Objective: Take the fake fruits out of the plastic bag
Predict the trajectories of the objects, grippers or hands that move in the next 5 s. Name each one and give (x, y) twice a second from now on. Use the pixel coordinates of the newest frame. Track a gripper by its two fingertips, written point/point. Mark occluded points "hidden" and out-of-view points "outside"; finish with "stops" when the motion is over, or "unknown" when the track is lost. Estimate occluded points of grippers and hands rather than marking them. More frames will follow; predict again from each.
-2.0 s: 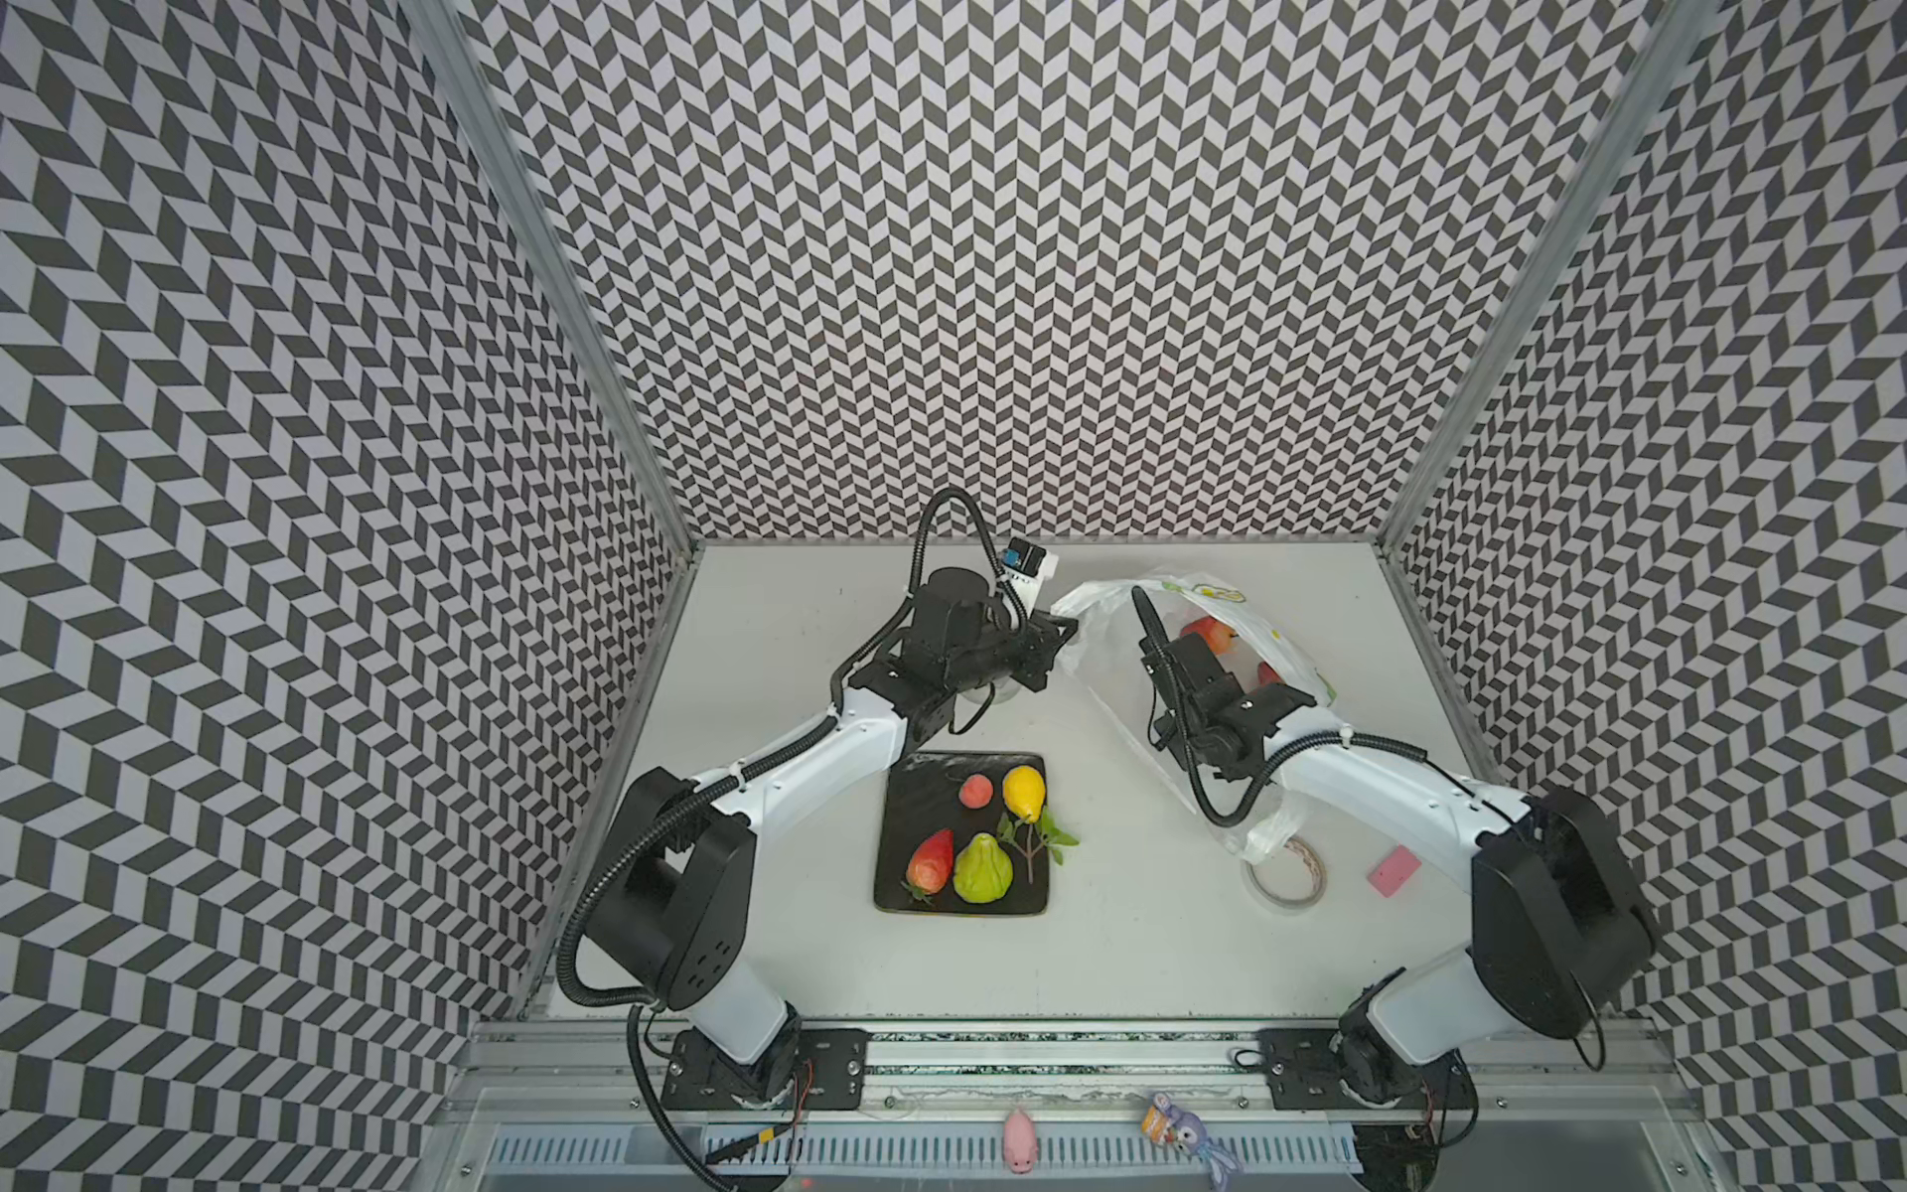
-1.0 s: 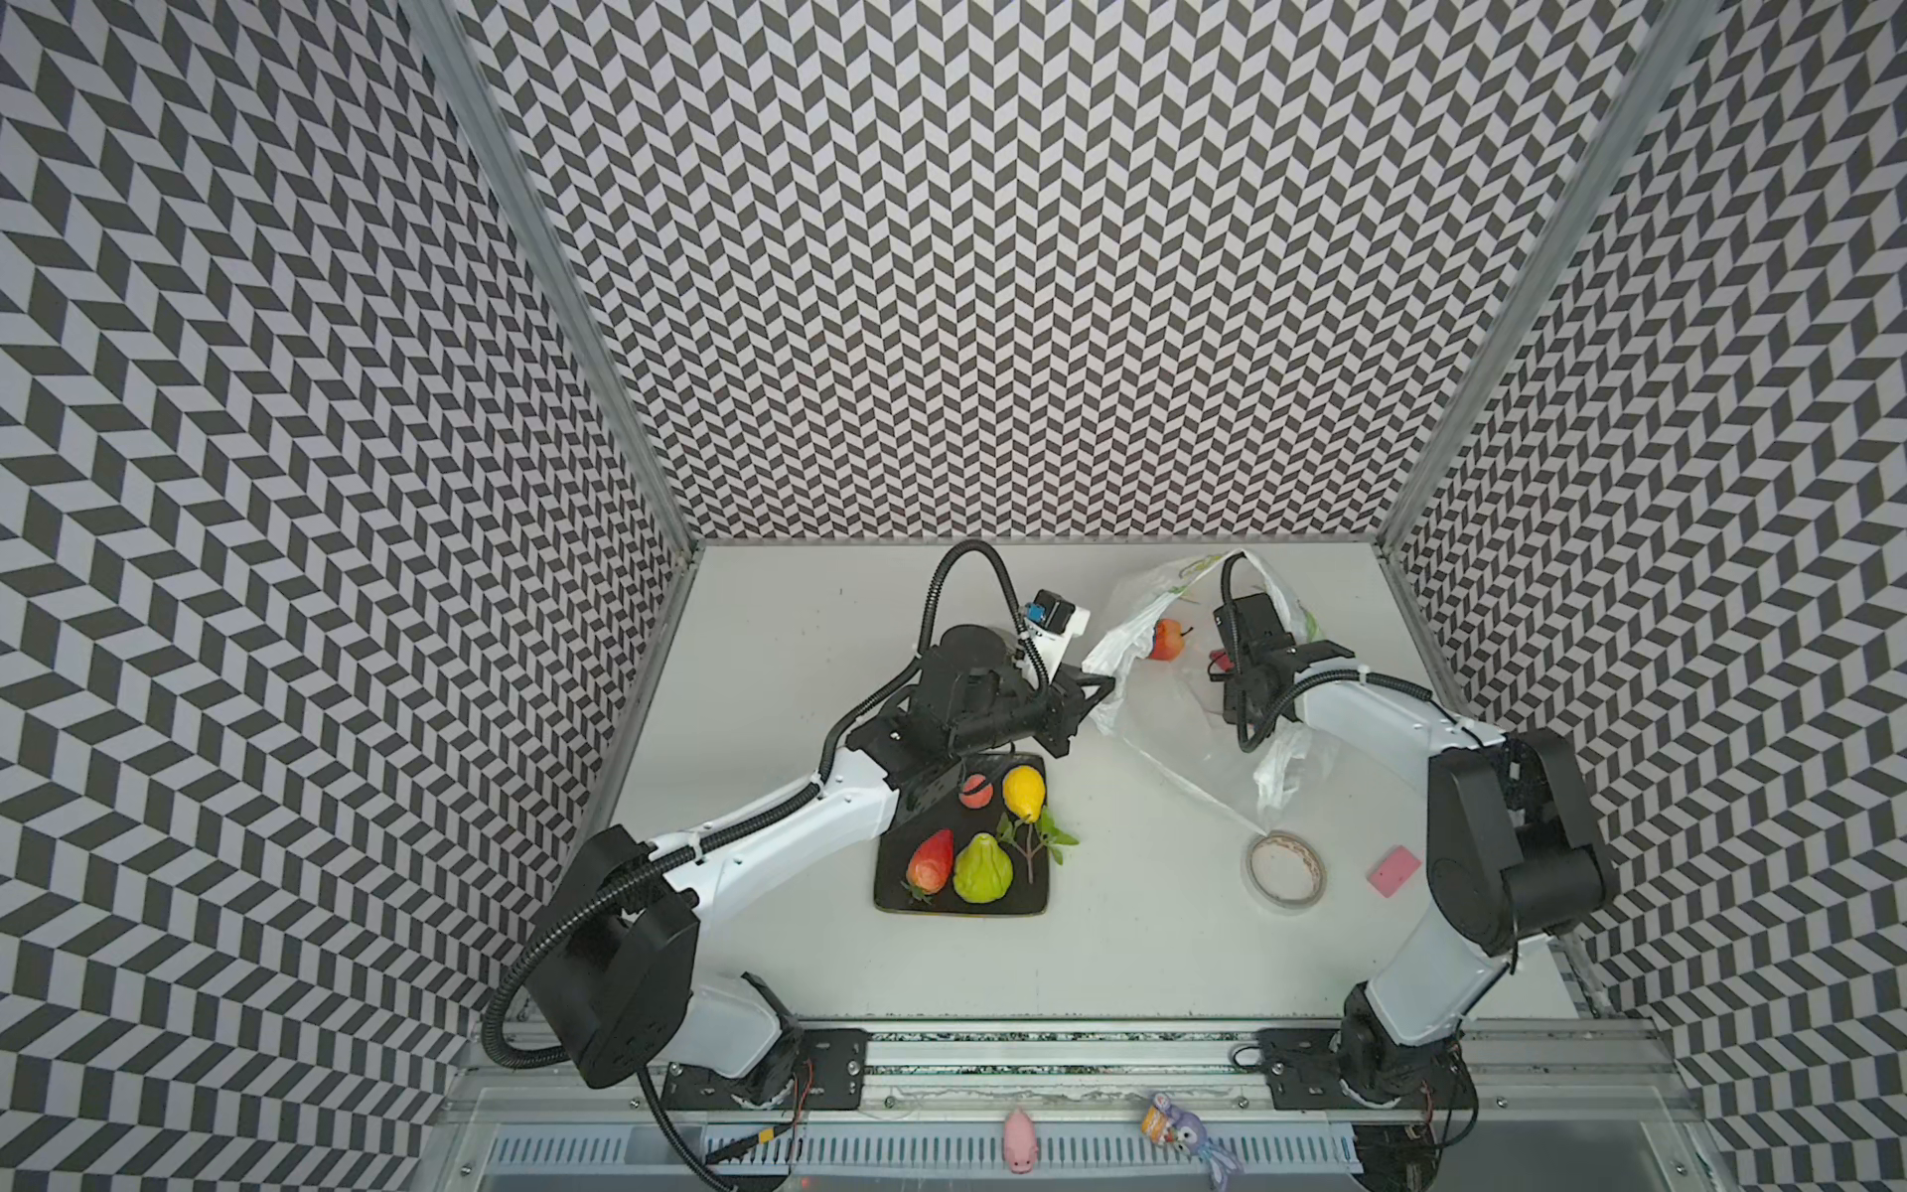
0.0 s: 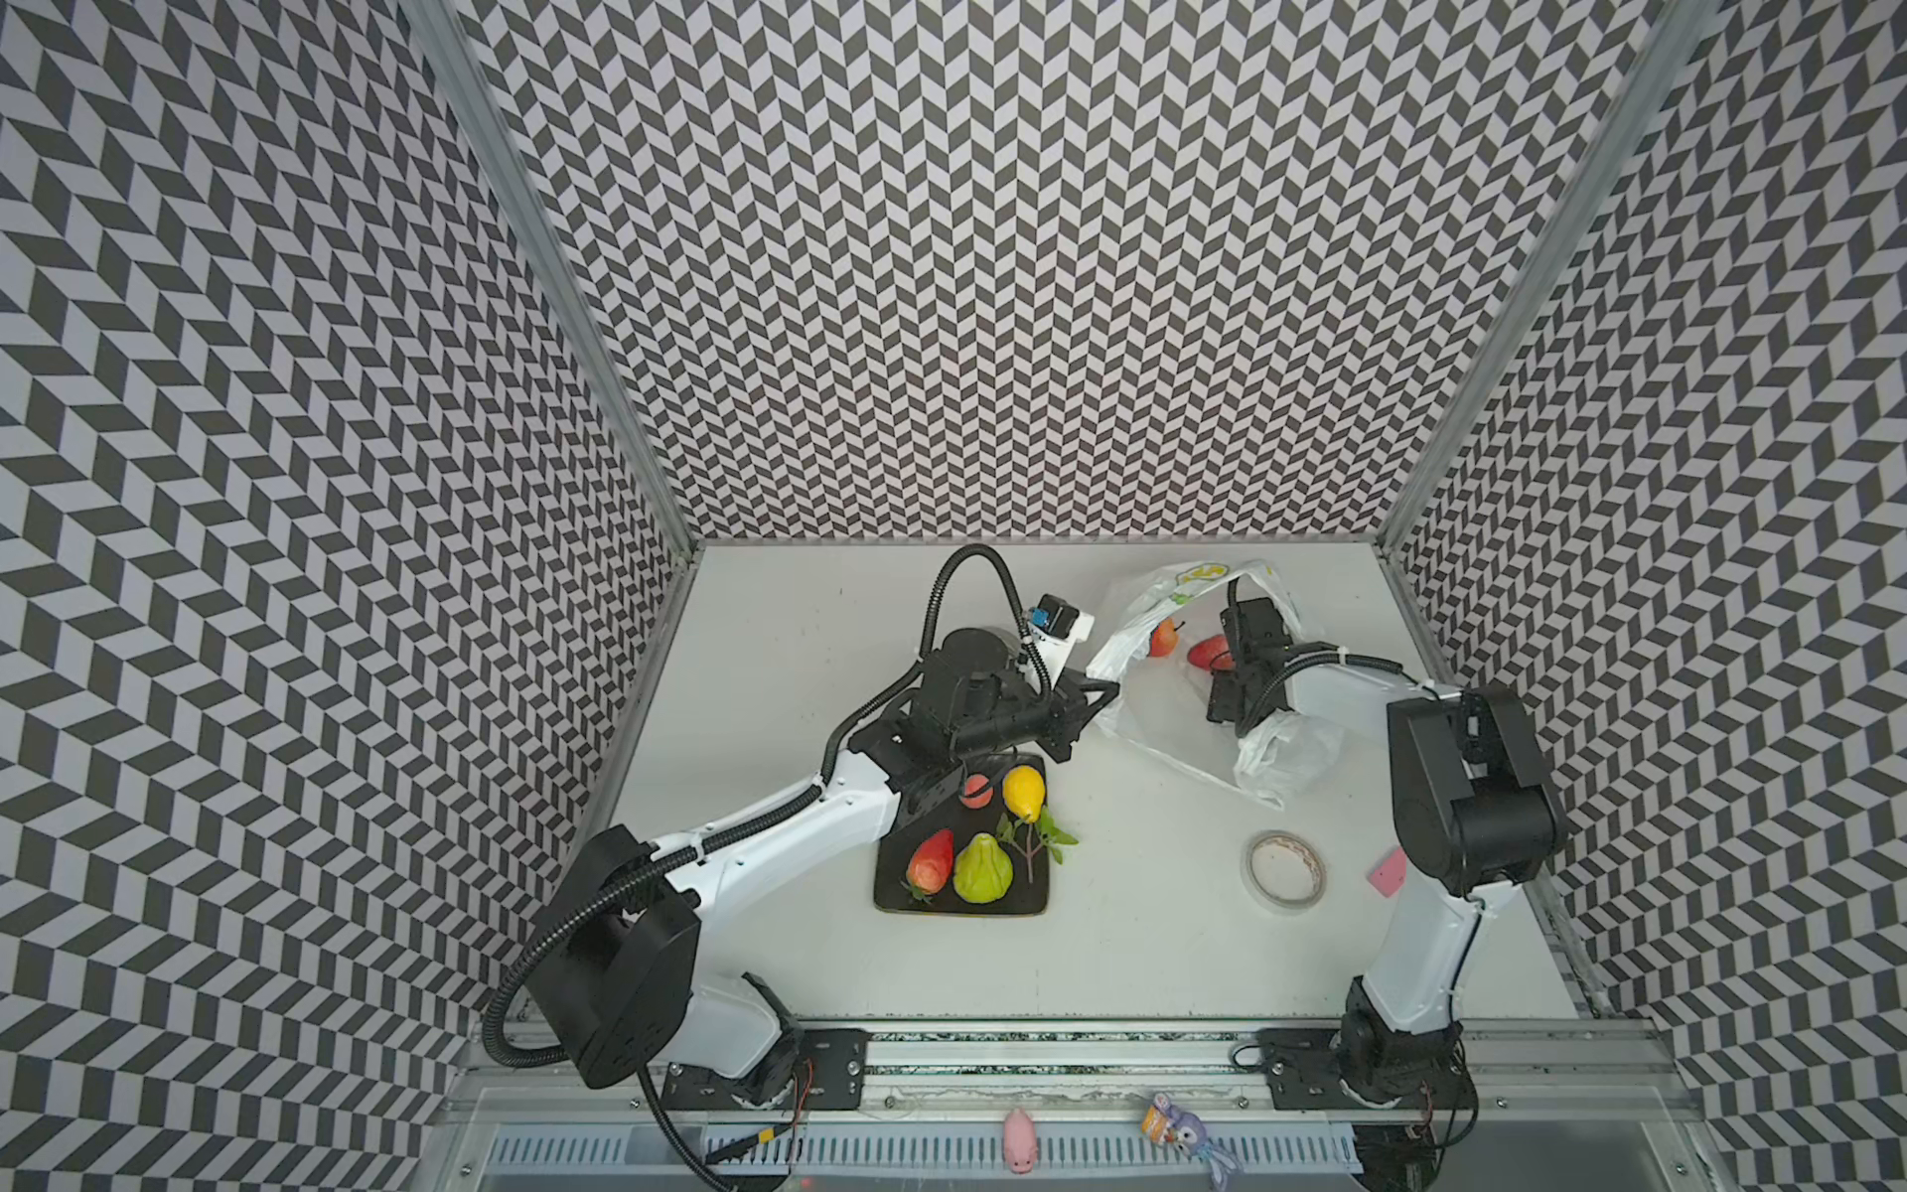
small peach with leaves: (1162, 638) (1174, 633) (1188, 646) (1184, 689) (1173, 721) (1174, 731) (1180, 736) hidden hidden (1180, 751) (1166, 763)
red-yellow fake strawberry: (1210, 653) (1212, 657) (1216, 656) hidden hidden hidden hidden hidden hidden (1201, 712) hidden
right gripper: (1213, 694)/(1225, 665) (1213, 687)/(1227, 660) (1205, 691)/(1220, 665) (1184, 707)/(1199, 683) (1164, 729)/(1177, 705) (1179, 729)/(1189, 698) (1177, 712)/(1195, 673) (1165, 742)/(1183, 709) (1168, 742)/(1183, 709) (1170, 756)/(1181, 727) (1153, 771)/(1164, 746)

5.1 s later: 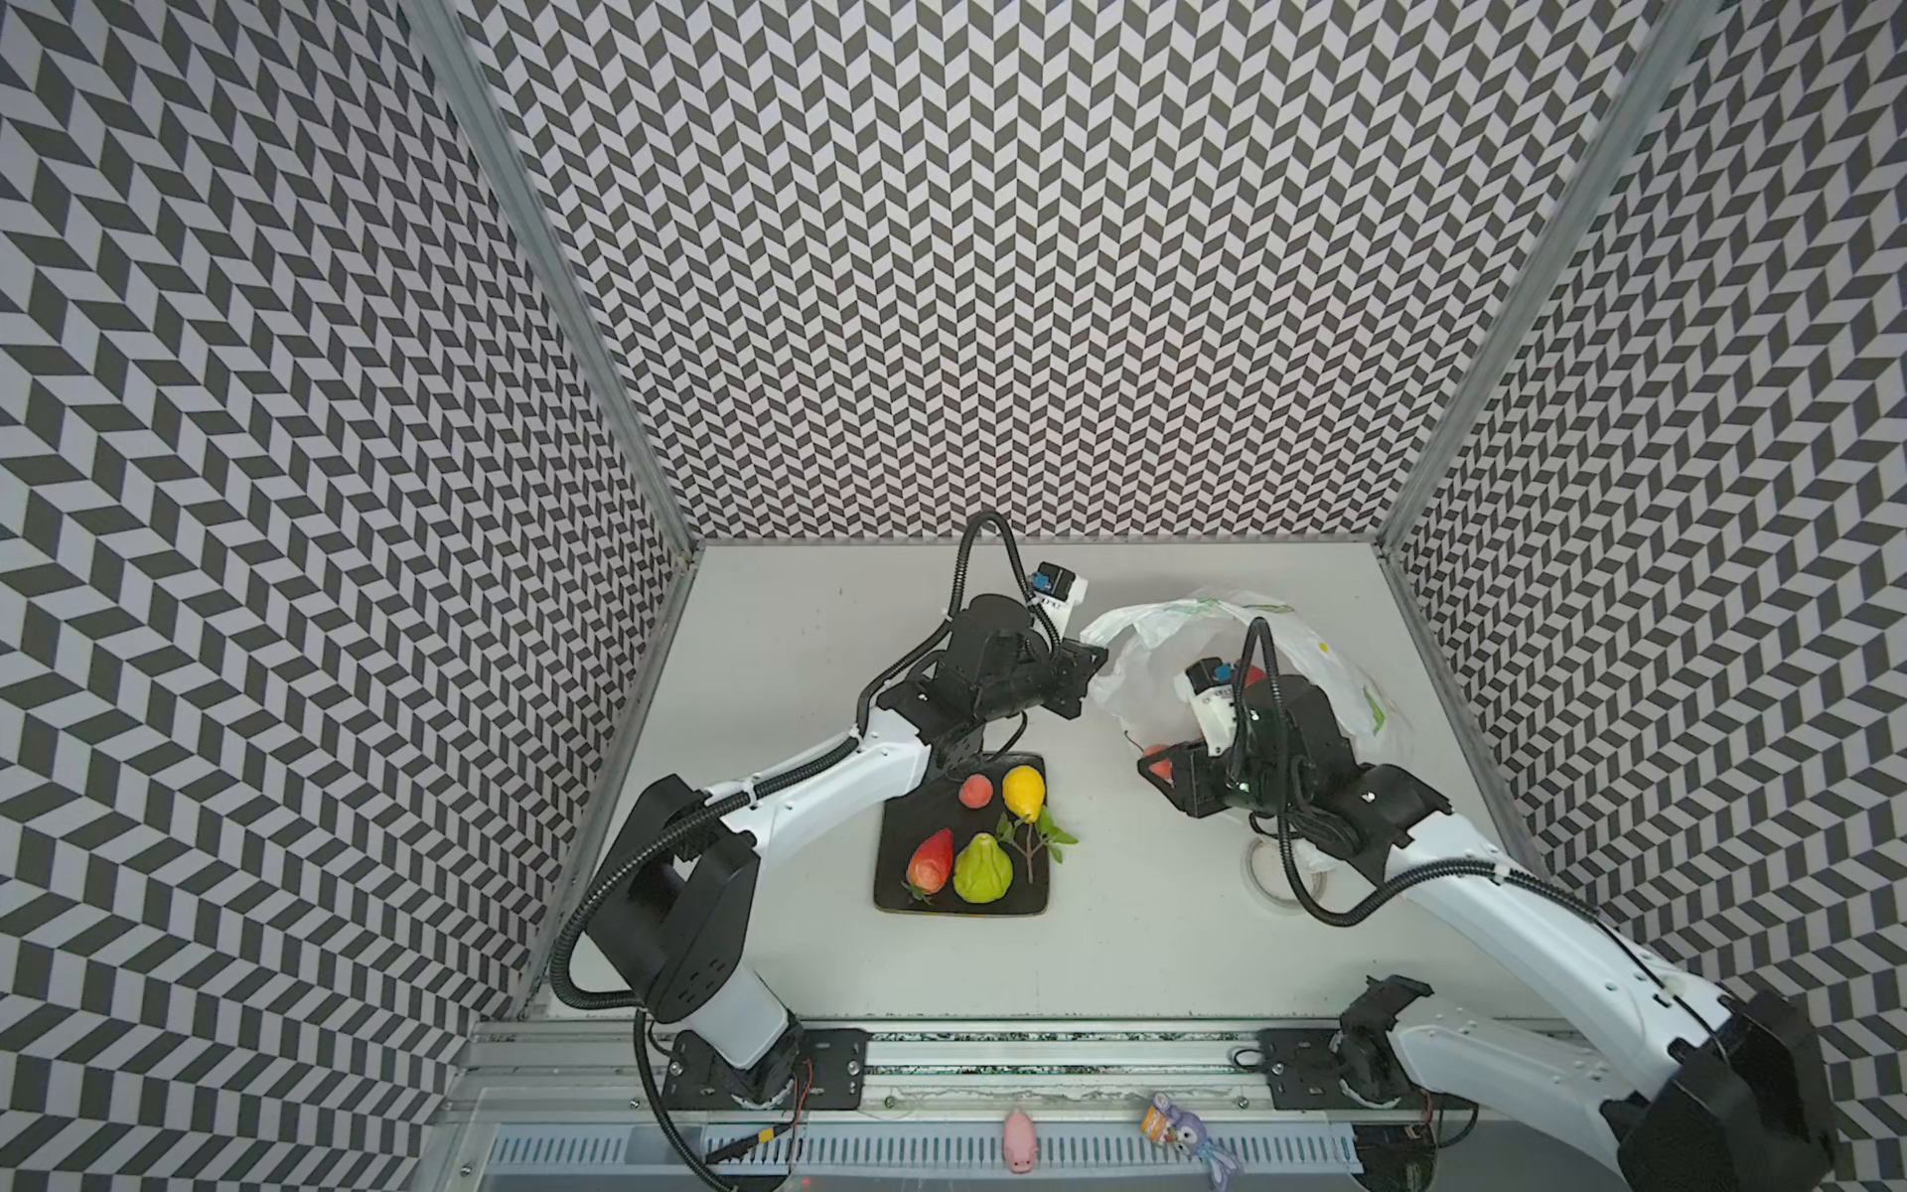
white plastic bag: (1240, 685) (1240, 691) (1240, 700) (1240, 703) (1240, 706) (1237, 713) (1235, 725) (1234, 739) stops
small peach with leaves: (1159, 769) (1091, 825) (1034, 843) (1028, 882) stops
red-yellow fake strawberry: hidden (1222, 739) (1216, 742) (1216, 742) (1216, 742) hidden hidden hidden (1195, 773) (1189, 775) hidden
left gripper: (1109, 647)/(1105, 656) (1102, 650)/(1102, 659) (1100, 650)/(1100, 659) (1100, 647)/(1097, 656) (1097, 647)/(1097, 656) (1094, 647)/(1092, 656) (1099, 661)/(1096, 670) (1105, 689)/(1102, 698) (1102, 716)/(1100, 725) stops
right gripper: (1144, 775)/(1156, 751) (1076, 846)/(1097, 814) (1025, 864)/(1043, 831) (1013, 879)/(1028, 843) (1040, 861)/(1055, 828) (1076, 799)/(1099, 777) (1120, 771)/(1143, 750) (1160, 765)/(1178, 740) stops

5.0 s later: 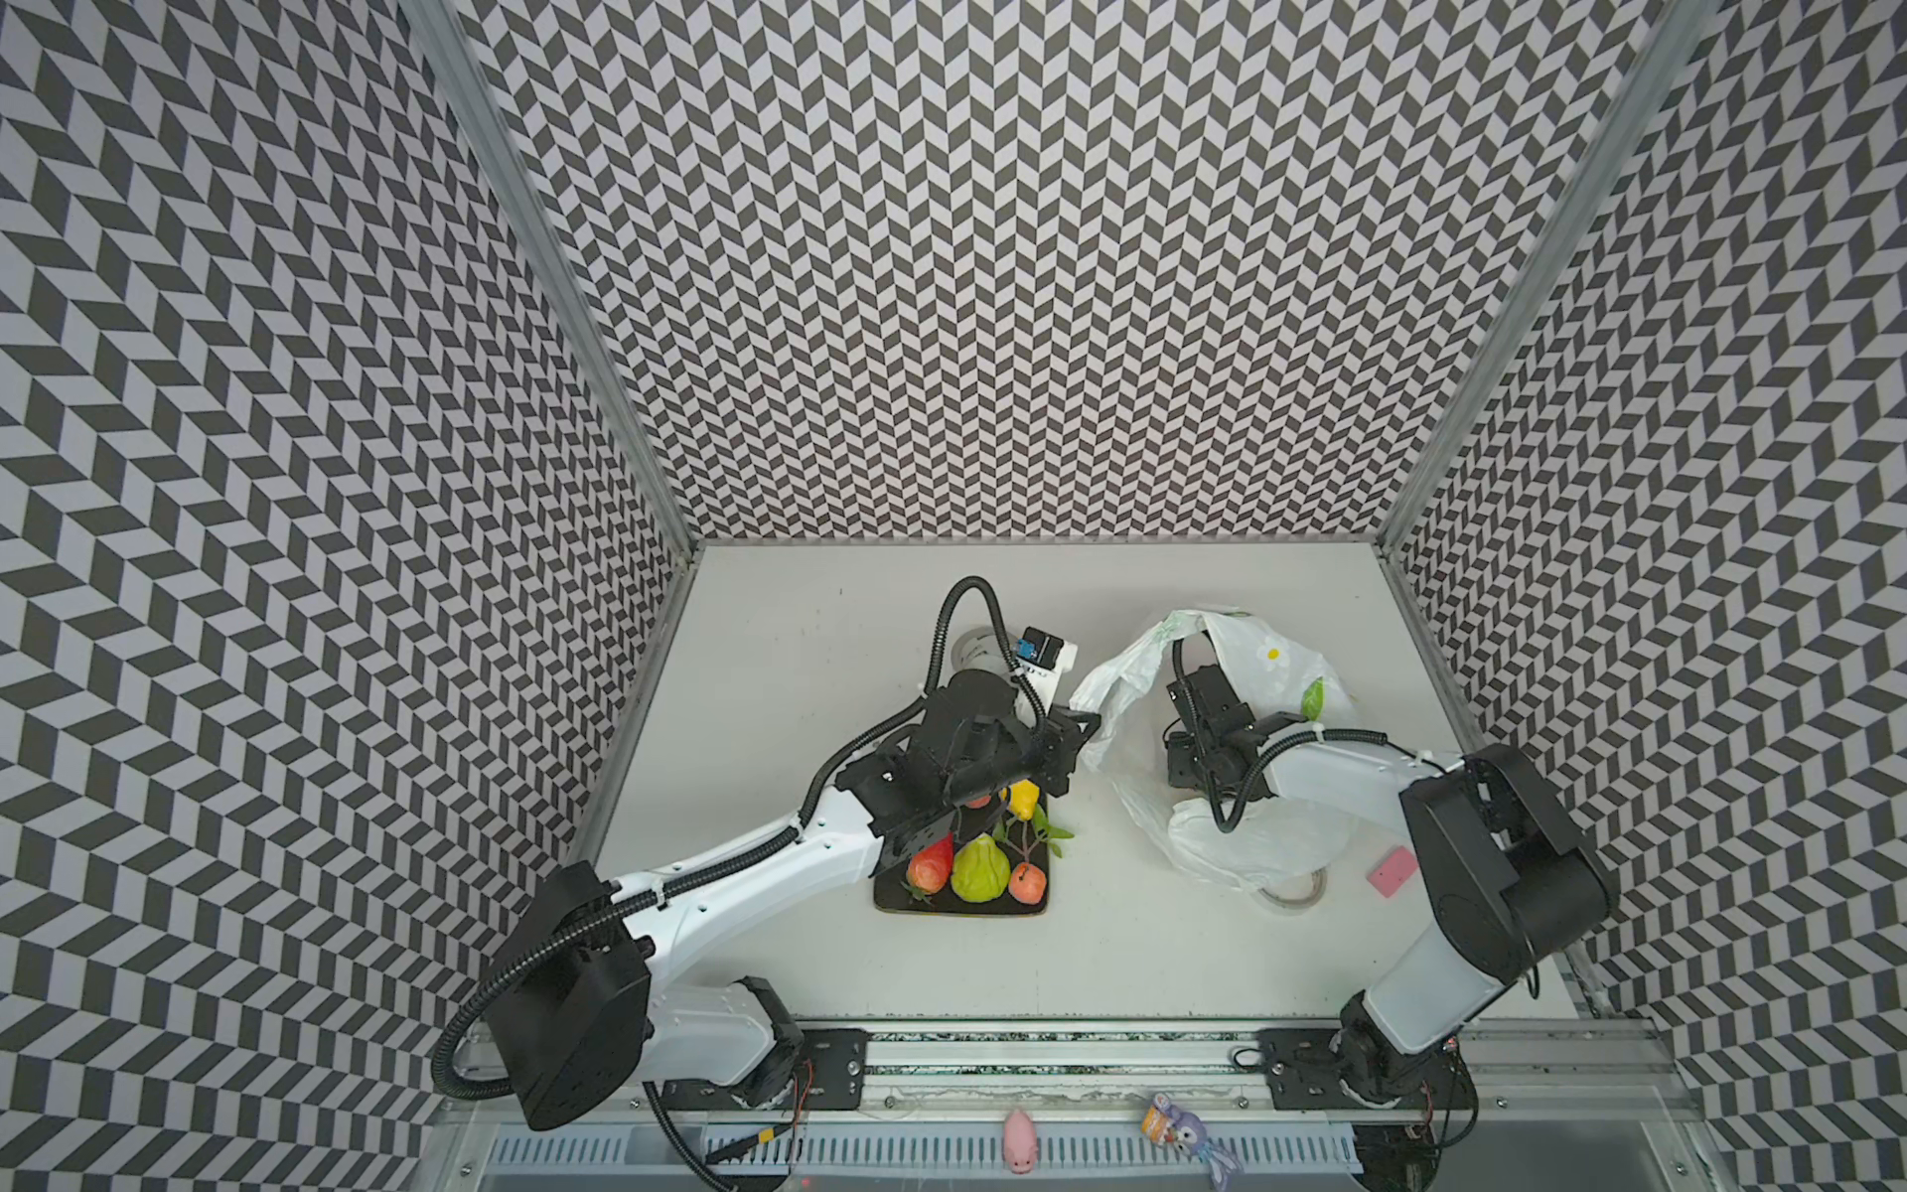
white plastic bag: (1234, 745) (1245, 745) (1240, 736) (1226, 728) (1220, 721) (1219, 717) (1209, 723) stops
red-yellow fake strawberry: hidden (1192, 736) (1165, 769) (1169, 751) (1152, 744) (1079, 779) (1003, 772) (927, 764) (917, 780) stops
left gripper: (1100, 715)/(1100, 724) (1102, 685)/(1102, 694) (1114, 644)/(1114, 653) (1105, 620)/(1104, 629) (1102, 639)/(1099, 648) (1075, 638)/(1074, 653) (959, 607)/(969, 642) (843, 575)/(864, 631) (817, 576)/(843, 636) (828, 578)/(850, 638) (899, 604)/(915, 649)
right gripper: (1171, 772)/(1186, 742) (1174, 751)/(1201, 727) (1156, 790)/(1174, 760) (1152, 772)/(1179, 742) (1124, 768)/(1159, 733) (1056, 807)/(1088, 765) (984, 795)/(1012, 760) (911, 783)/(936, 755) (902, 793)/(923, 766) (896, 786)/(917, 759) (961, 788)/(982, 764)

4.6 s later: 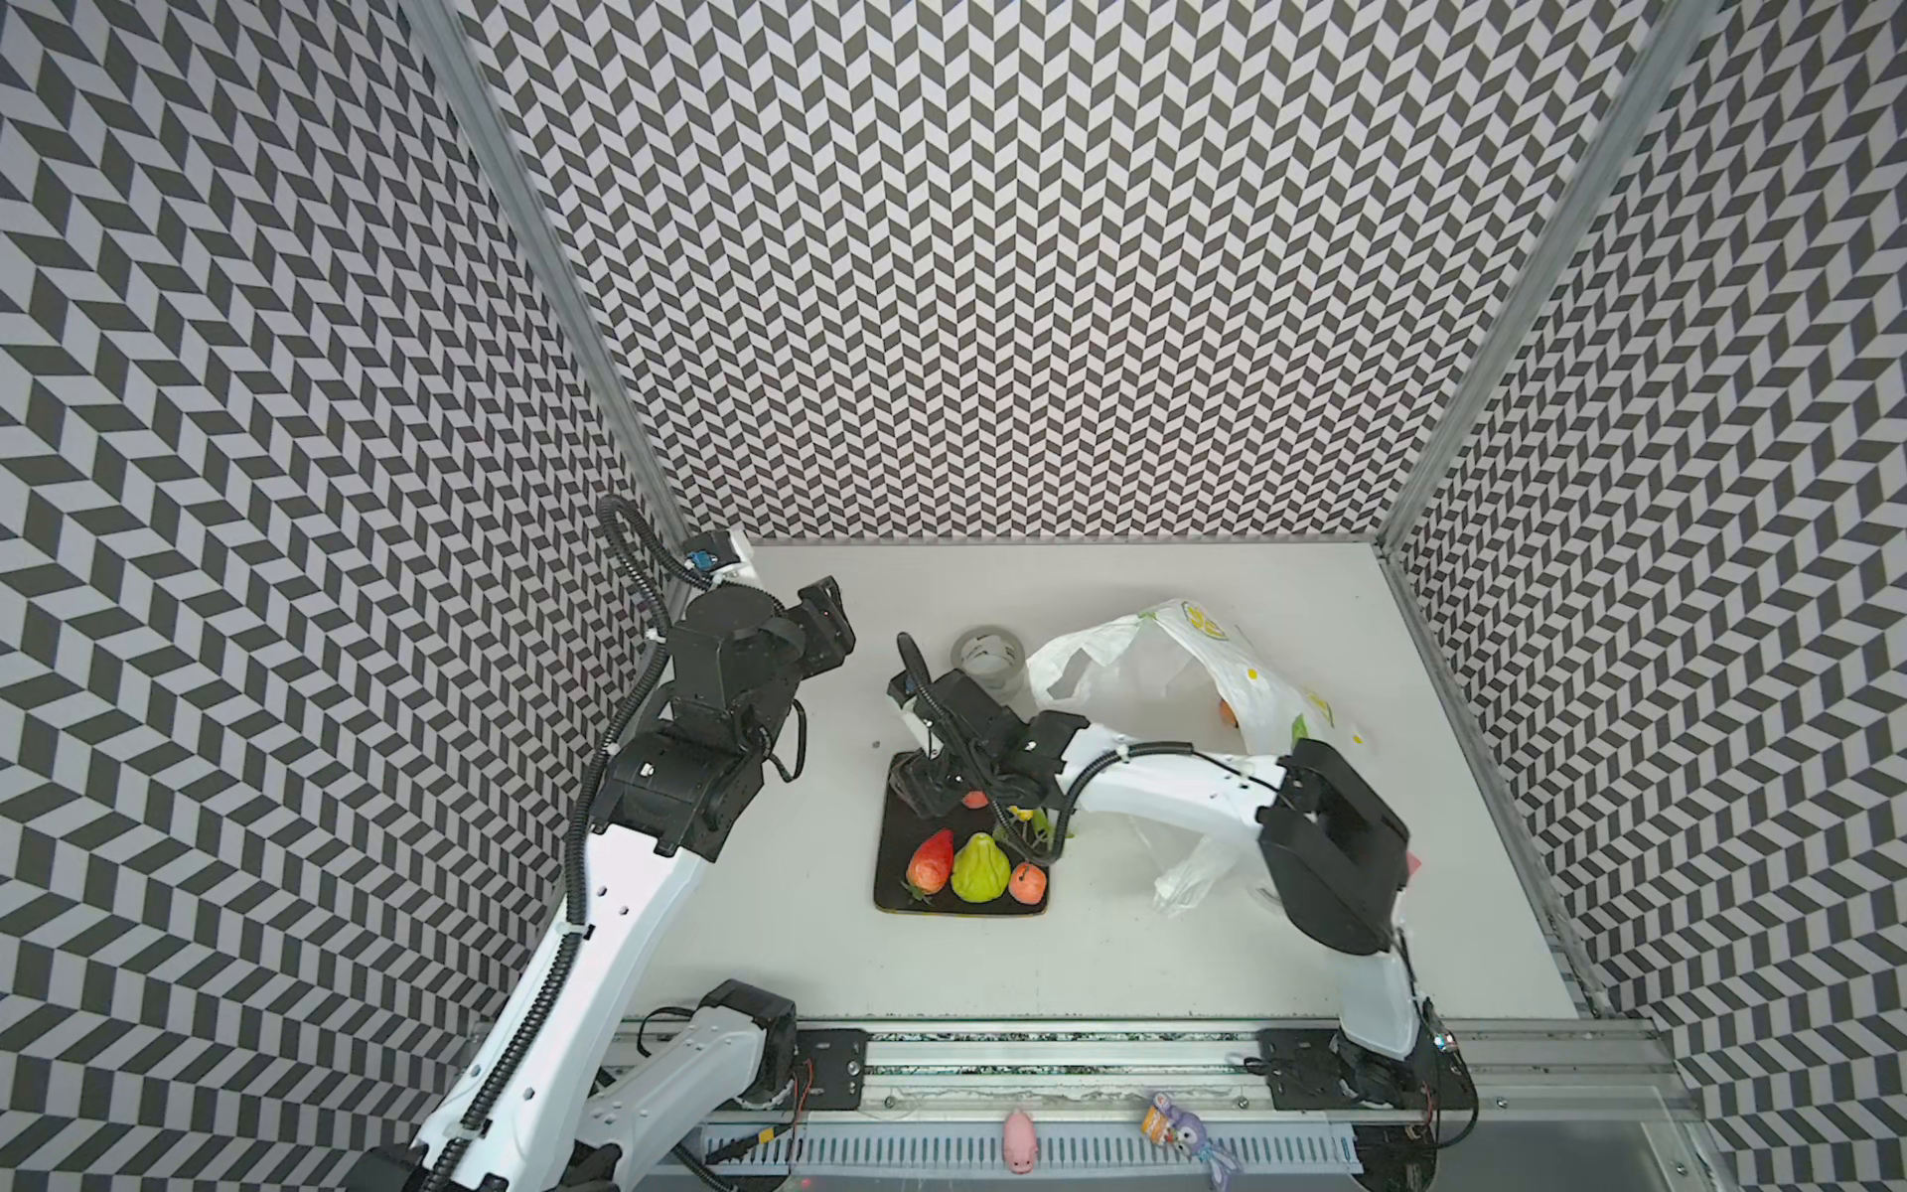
white plastic bag: (1198, 730) (1201, 730) (1204, 730) (1206, 730) (1203, 727) (1237, 729) (1246, 705) (1251, 690) (1254, 691) (1256, 693) (1263, 703)
left gripper: (831, 578)/(852, 638) (916, 610)/(931, 652) (1002, 642)/(1010, 665) (1072, 661)/(1075, 670) (1087, 634)/(1087, 643) (1124, 710)/(1124, 719) (1135, 719)/(1135, 728) (1138, 732)/(1138, 741) (1133, 732)/(1133, 741) (1126, 726)/(1126, 735) (1126, 703)/(1126, 712)
right gripper: (894, 784)/(915, 757) (978, 789)/(999, 765) (1062, 794)/(1083, 774) (1139, 793)/(1159, 774) (1186, 765)/(1204, 740) (1230, 745)/(1249, 713) (1226, 709)/(1249, 675) (1237, 698)/(1259, 659) (1229, 697)/(1255, 662) (1224, 699)/(1252, 670) (1219, 712)/(1234, 685)

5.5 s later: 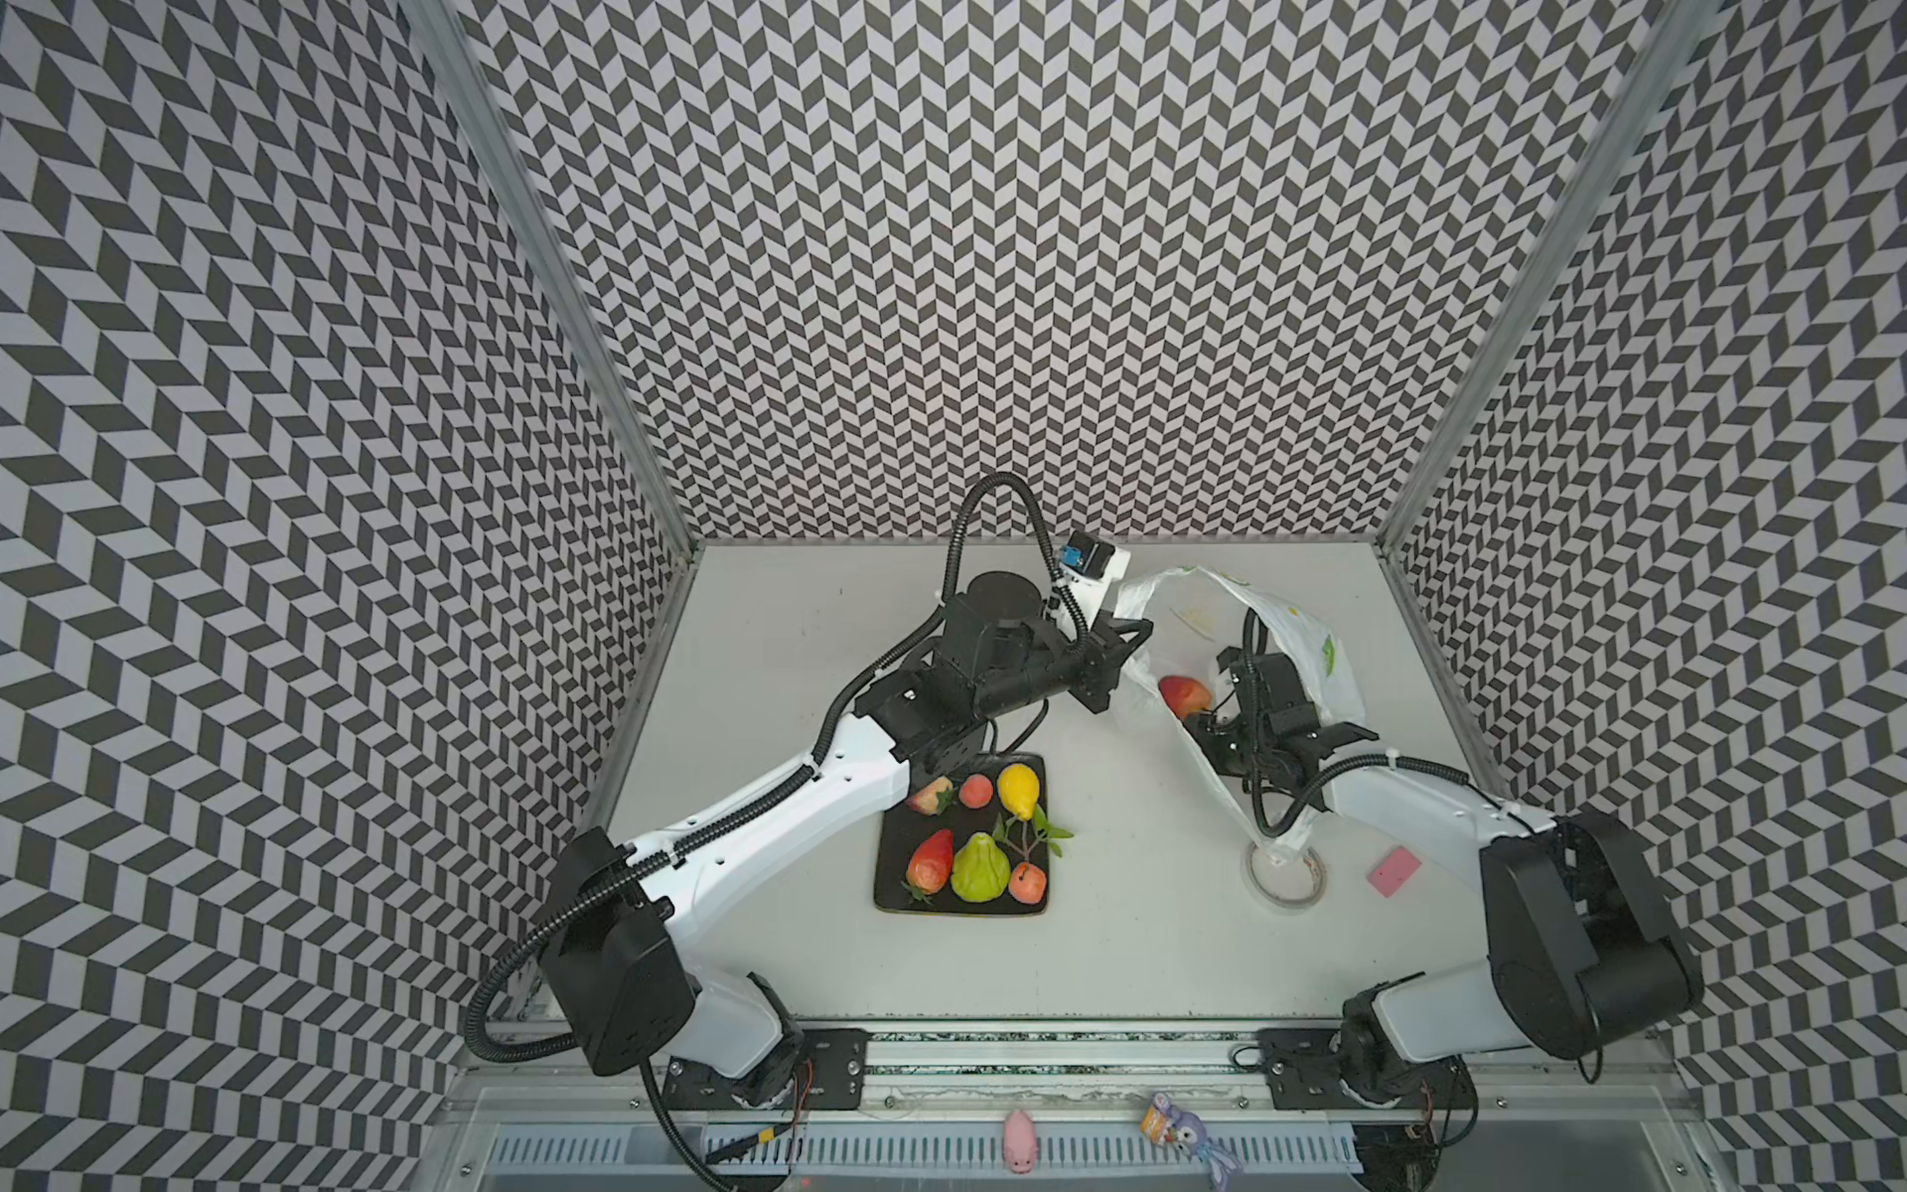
white plastic bag: (1245, 697) (1231, 703) (1225, 718) stops
red-yellow fake strawberry: (1186, 697) (1183, 712) (1189, 709) (1186, 689) (1111, 735) hidden hidden hidden hidden (971, 811) (971, 811)
left gripper: (1150, 623)/(1150, 632) (1129, 626)/(1126, 635) (1114, 659)/(1111, 668) (1113, 655)/(1111, 668) (1093, 621)/(1079, 653) (1037, 604)/(1026, 647) (959, 598)/(958, 648) (880, 591)/(890, 649) (938, 625)/(942, 670) (1030, 668)/(1025, 696) (1074, 675)/(1069, 692)
right gripper: (1183, 724)/(1213, 697) (1168, 736)/(1195, 709) (1177, 724)/(1210, 688) (1172, 701)/(1216, 673) (1101, 752)/(1143, 714) (1045, 779)/(1084, 741) (999, 792)/(1033, 759) (954, 805)/(982, 777) (1015, 796)/(1041, 772) (1103, 781)/(1127, 761) (1147, 772)/(1171, 754)

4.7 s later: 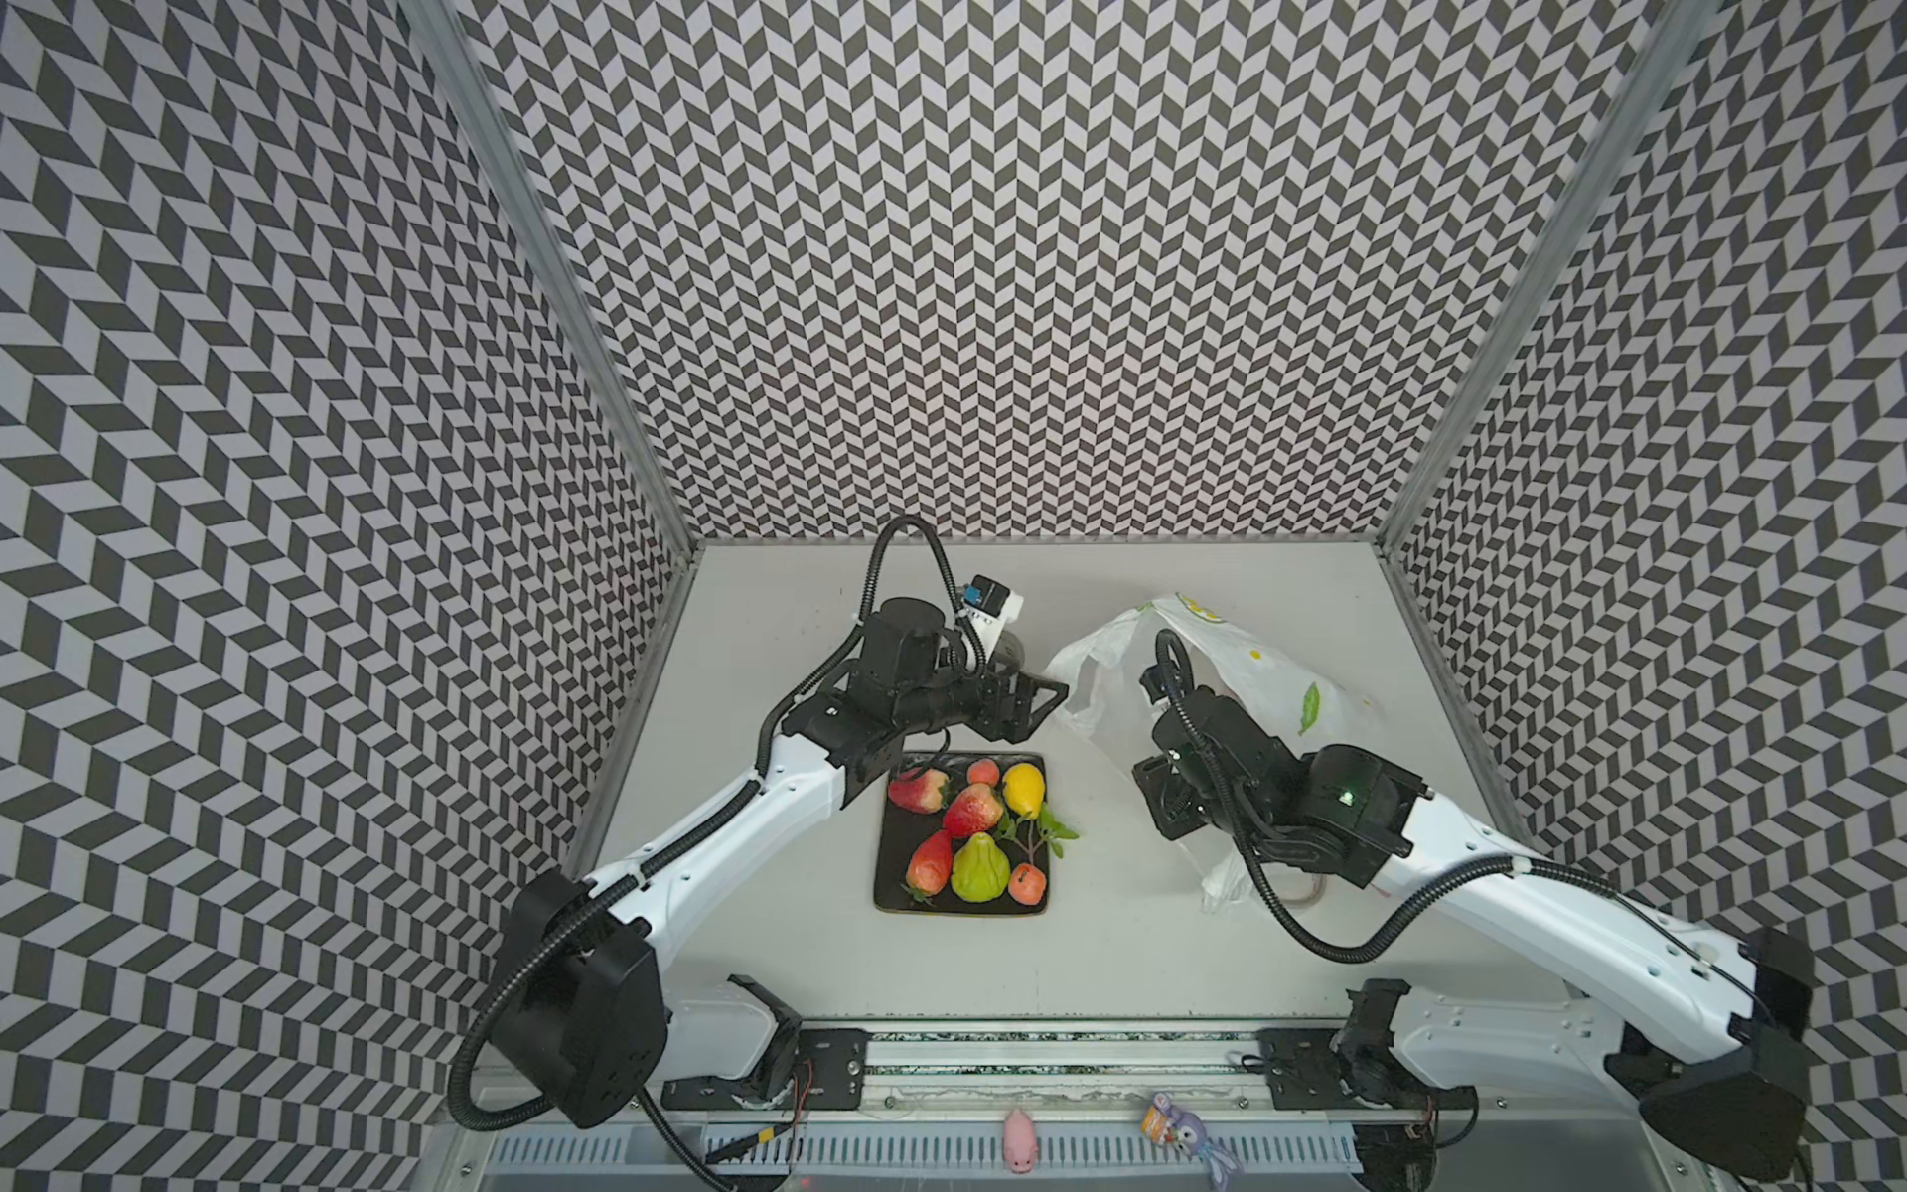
white plastic bag: (1213, 724) (1213, 724) (1222, 722) (1240, 709) (1247, 695) (1245, 687) (1243, 678) (1239, 675) (1232, 674) (1229, 691) (1224, 710)
red-orange fake fruit: hidden hidden (1213, 685) (1206, 676) hidden hidden hidden hidden (1174, 682) (1168, 718) (1167, 754)
left gripper: (1067, 685)/(1058, 706) (1079, 668)/(1077, 683) (1092, 670)/(1092, 681) (1111, 709)/(1111, 718) (1127, 736)/(1127, 745) (1137, 745)/(1137, 756) (1148, 755)/(1148, 767) (1145, 752)/(1145, 763) (1137, 744)/(1137, 753) (1129, 685)/(1129, 694) (1119, 621)/(1119, 630)
right gripper: (1138, 775)/(1162, 757) (1153, 771)/(1177, 753) (1190, 758)/(1210, 735) (1217, 726)/(1237, 696) (1215, 703)/(1236, 669) (1205, 692)/(1225, 658) (1194, 682)/(1215, 646) (1184, 677)/(1206, 644) (1176, 674)/(1199, 644) (1169, 718)/(1184, 685) (1165, 760)/(1171, 726)

